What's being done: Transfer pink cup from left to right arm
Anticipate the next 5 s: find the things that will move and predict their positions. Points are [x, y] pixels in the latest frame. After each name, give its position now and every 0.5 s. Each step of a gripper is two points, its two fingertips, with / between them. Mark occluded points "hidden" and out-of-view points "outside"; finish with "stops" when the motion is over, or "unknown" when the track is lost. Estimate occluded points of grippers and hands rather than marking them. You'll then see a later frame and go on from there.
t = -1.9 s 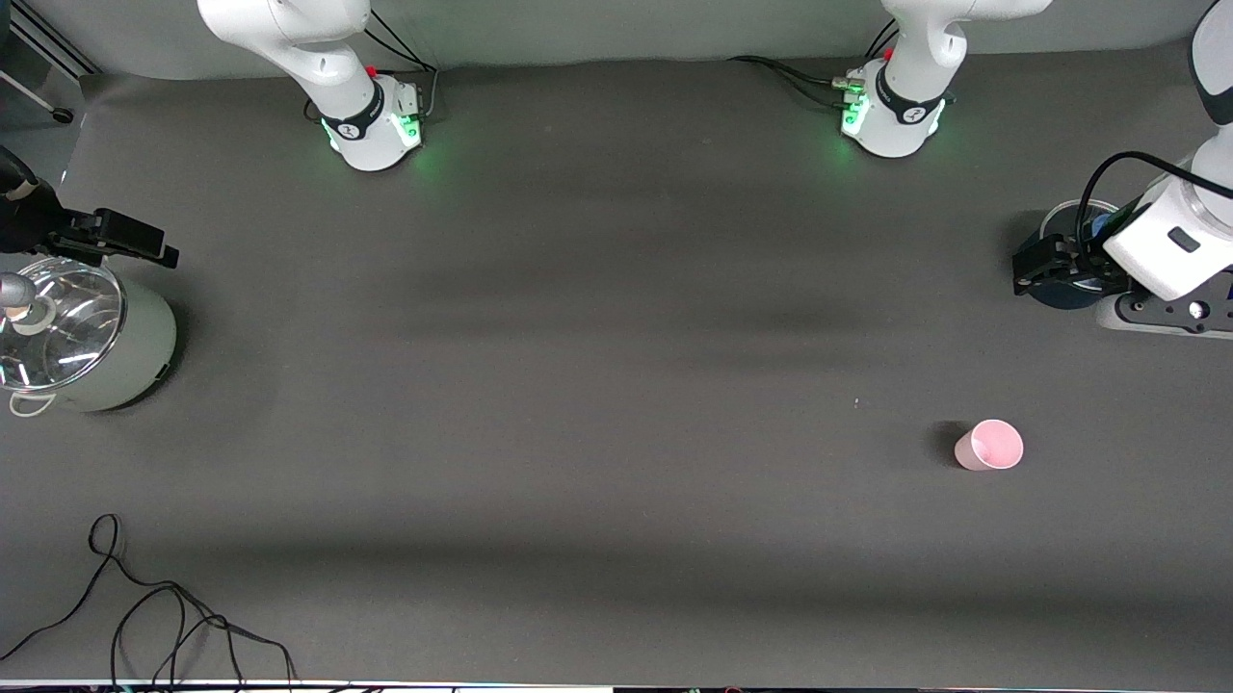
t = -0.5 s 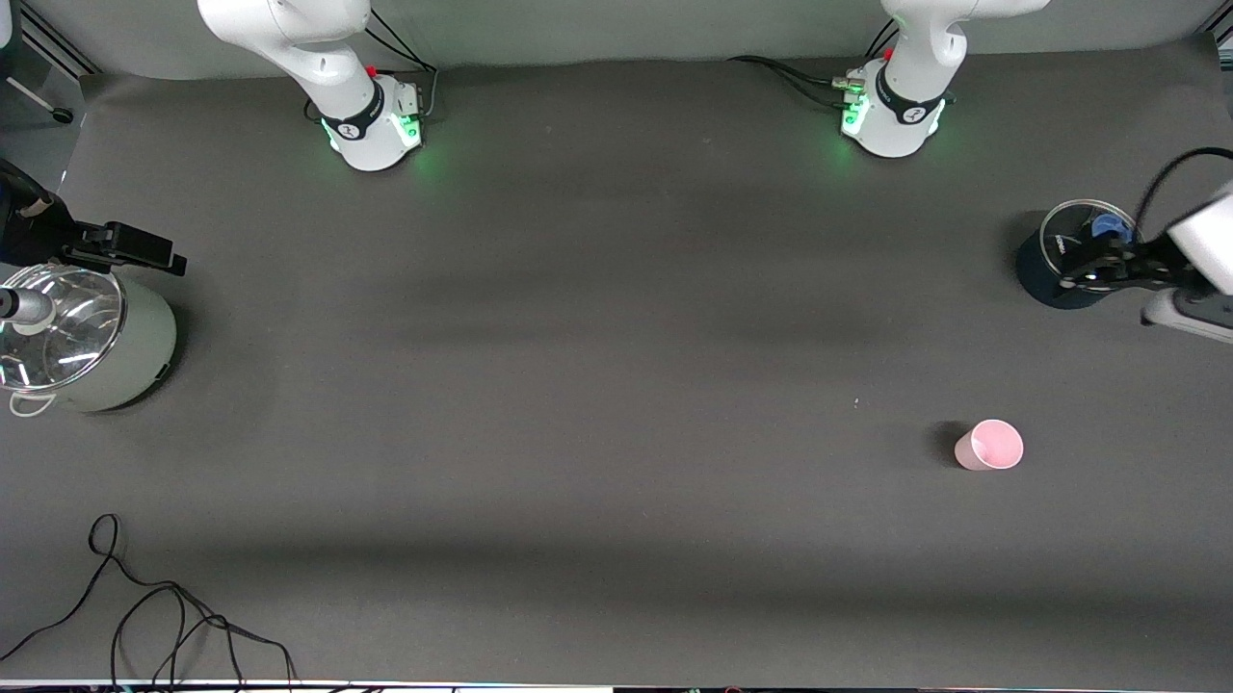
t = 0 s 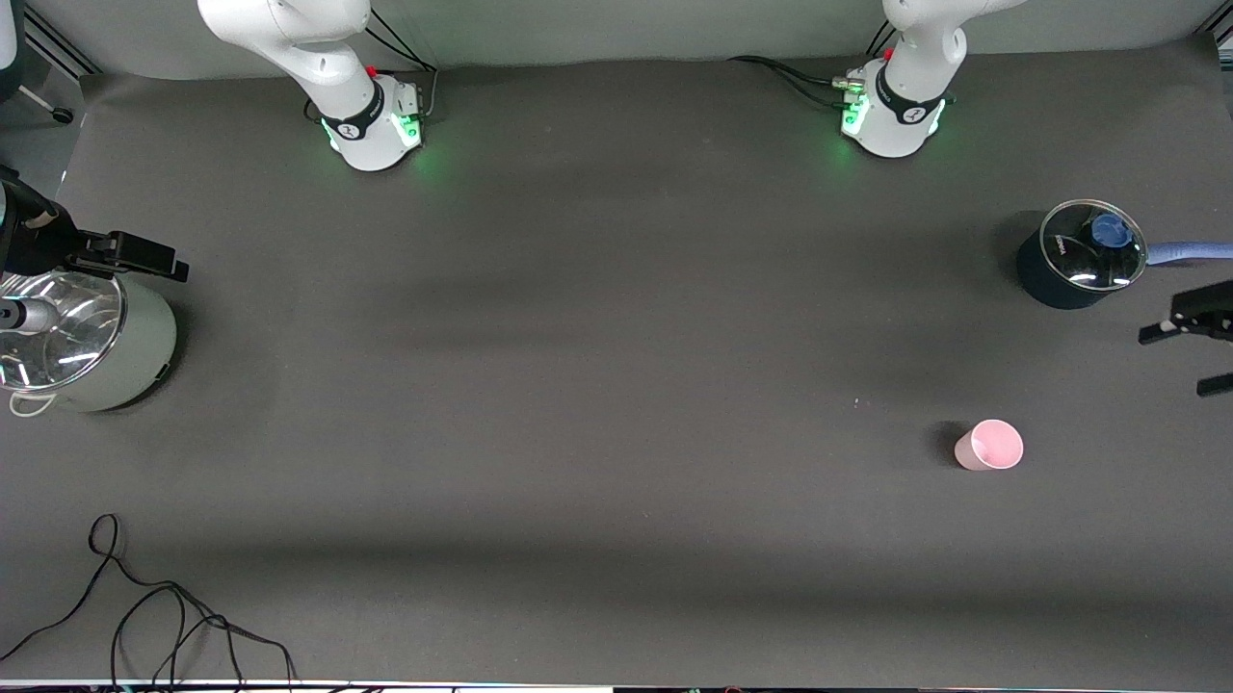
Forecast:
pink cup: [988, 445] [988, 445] [988, 445] [988, 445] [988, 445] [988, 445] [988, 445] [988, 445] [986, 449] [979, 466] [945, 473]
robot's left gripper: [1140, 341]/[1194, 390] [1161, 358]/[1192, 418] [1083, 387]/[1103, 444] [1028, 403]/[1051, 456] [1002, 413]/[1029, 462] [995, 421]/[1023, 469] [974, 429]/[1002, 477] [963, 428]/[991, 476] [956, 436]/[975, 472] [953, 446]/[970, 481] [917, 476]/[937, 513]

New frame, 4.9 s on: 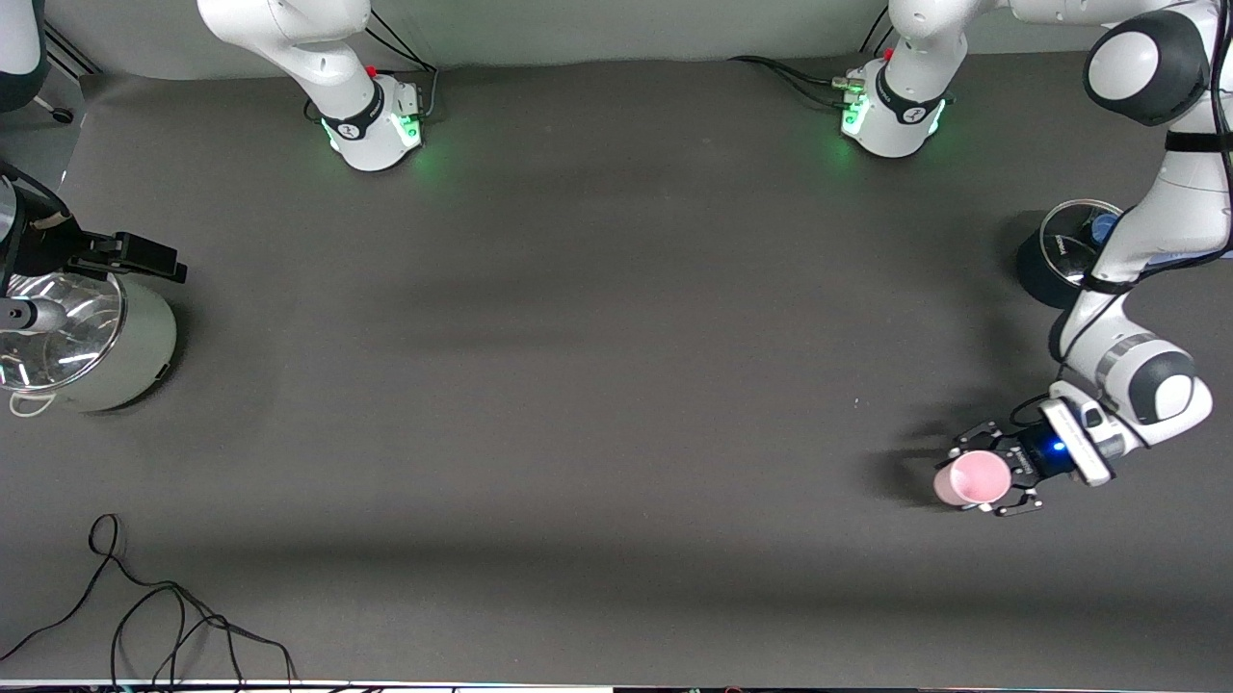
pink cup: [973, 477] [872, 462] [770, 447] [672, 428] [586, 398] [549, 396] [521, 397] [524, 402] [523, 409] stops
robot's left gripper: [939, 469]/[959, 507] [861, 495]/[884, 534] [773, 483]/[798, 523] [640, 409]/[660, 451] [566, 384]/[587, 428] [516, 377]/[541, 421] [504, 386]/[532, 428] [506, 390]/[535, 431] [508, 397]/[537, 436] stops
robot's right gripper: [109, 272]/[181, 275] [109, 272]/[181, 275] [109, 272]/[181, 275] [108, 274]/[180, 277] [162, 274]/[229, 282] [305, 280]/[363, 302] [405, 322]/[453, 357] [443, 370]/[489, 412] [451, 383]/[493, 429] [473, 384]/[516, 429] [500, 364]/[544, 402]

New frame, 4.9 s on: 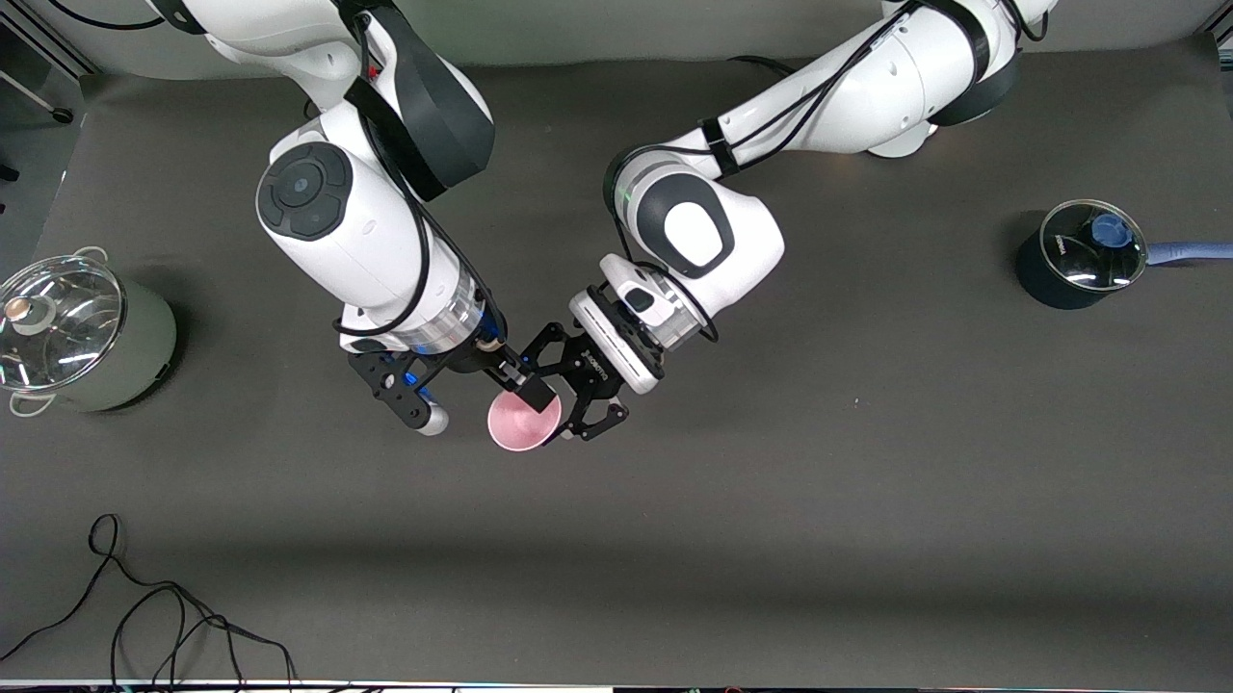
pink cup: [524, 416] [523, 412] [520, 408] [513, 405] [504, 405] [479, 404] [403, 393] [320, 386] [326, 398] [332, 411] [337, 415]
robot's left gripper: [510, 402]/[540, 441] [508, 400]/[538, 439] [505, 398]/[535, 437] [500, 393]/[530, 432] [500, 392]/[533, 435] [505, 388]/[550, 445] [576, 427]/[626, 480] [666, 427]/[719, 476] [681, 427]/[736, 472] [683, 430]/[735, 467] [688, 435]/[736, 465]
robot's right gripper: [499, 363]/[544, 403] [510, 382]/[527, 397] [508, 391]/[514, 396] [502, 386]/[507, 392] [499, 387]/[504, 392] [486, 394]/[488, 396] [381, 382]/[384, 384] [273, 389]/[276, 389] [285, 409]/[288, 410] [308, 417]/[311, 417] [318, 419]/[320, 419]

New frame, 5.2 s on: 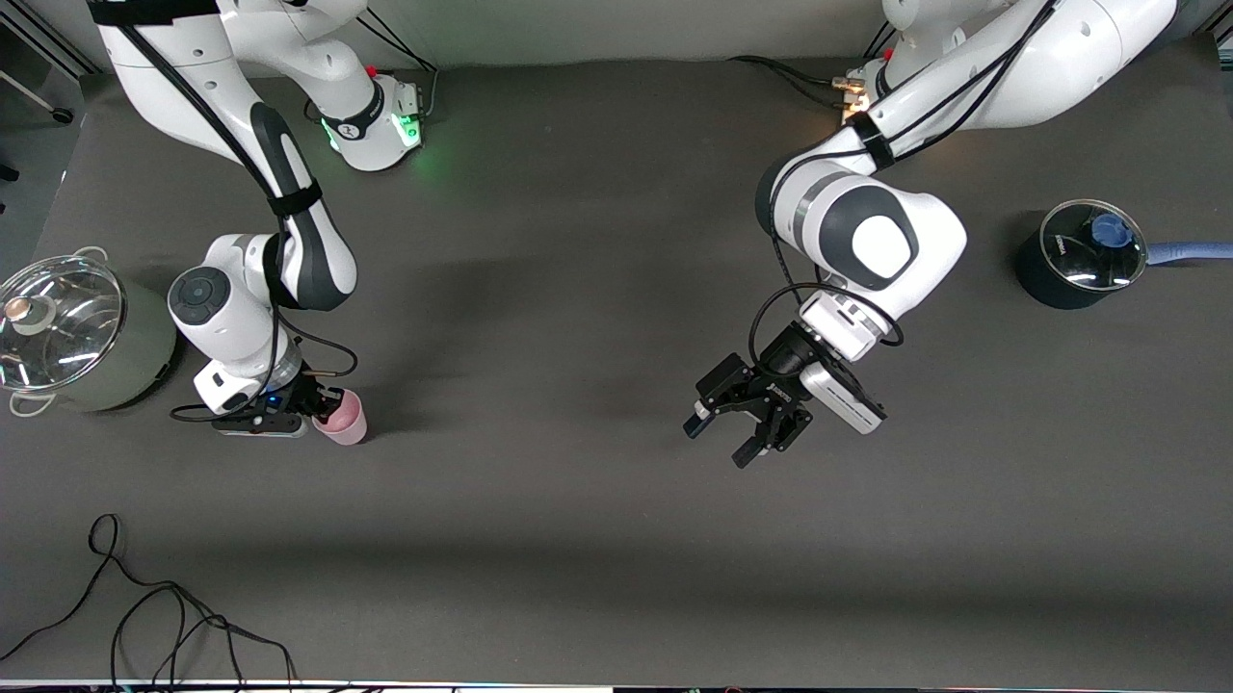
robot's left gripper: [690, 436]/[734, 463] [715, 453]/[748, 464] [720, 446]/[745, 450] [742, 458]/[768, 458] [816, 495]/[841, 491] [888, 516]/[906, 507] [905, 516]/[921, 506] [926, 515]/[954, 510] [922, 511]/[955, 508] [924, 510]/[960, 507] [951, 526]/[952, 507]
robot's right gripper: [319, 418]/[322, 419] [302, 419]/[335, 420] [269, 406]/[323, 407] [215, 355]/[274, 353] [110, 294]/[180, 292] [78, 279]/[152, 280] stops

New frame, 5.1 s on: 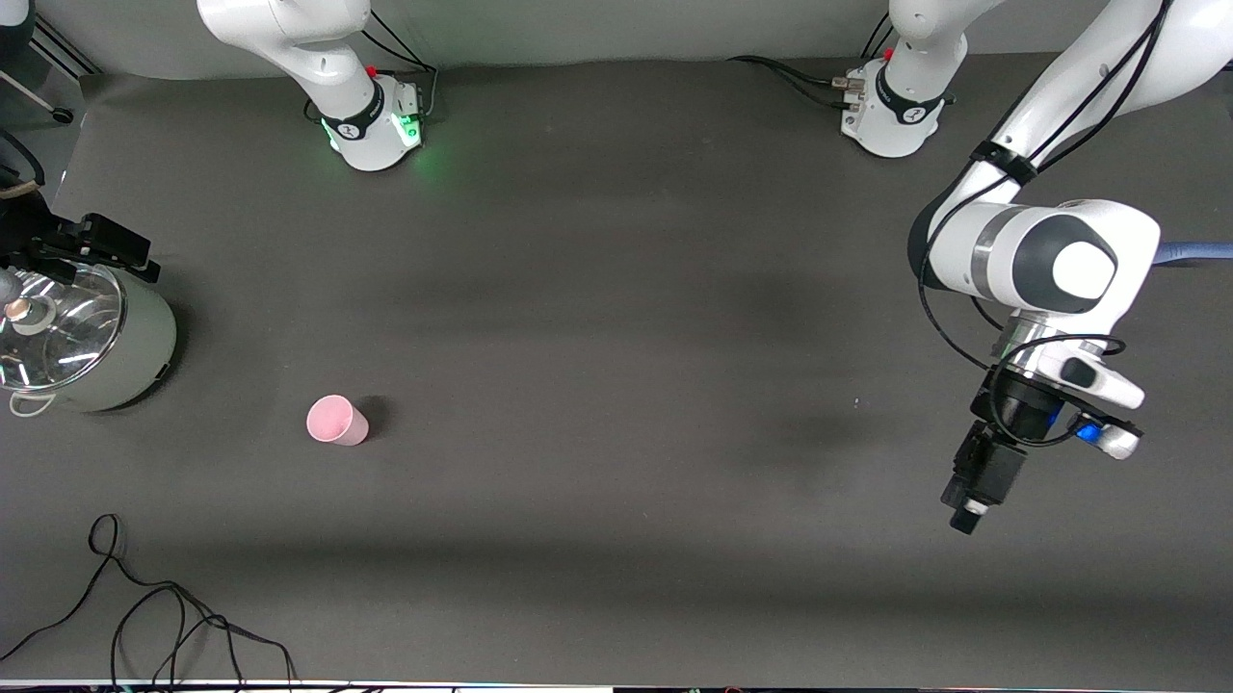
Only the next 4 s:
robot's left gripper: [960, 531]/[950, 508] [984, 544]/[947, 513] [967, 506]/[941, 482] [941, 438]/[963, 415] [960, 371]/[1026, 361] [995, 326]/[1070, 330] [1005, 304]/[1085, 307] stops

